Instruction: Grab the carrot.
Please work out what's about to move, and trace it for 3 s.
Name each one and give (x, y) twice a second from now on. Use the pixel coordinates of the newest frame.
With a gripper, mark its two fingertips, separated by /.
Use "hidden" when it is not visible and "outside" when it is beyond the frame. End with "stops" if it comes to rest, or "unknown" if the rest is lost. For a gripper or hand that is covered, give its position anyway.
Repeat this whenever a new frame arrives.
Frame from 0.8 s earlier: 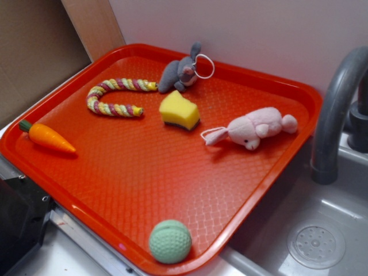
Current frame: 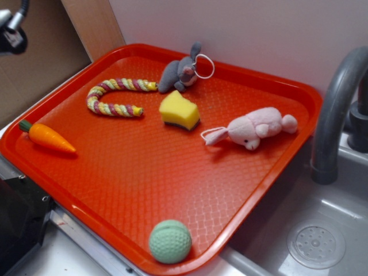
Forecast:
orange toy carrot: (48, 137) (48, 137) (48, 137) (48, 137) (53, 134) (71, 73) (82, 36)
robot's right gripper: outside/(11, 43) outside/(38, 79) (29, 115)/(69, 96) (28, 137)/(68, 119) (43, 138)/(75, 126) (61, 76)/(90, 77) (103, 24)/(123, 32)

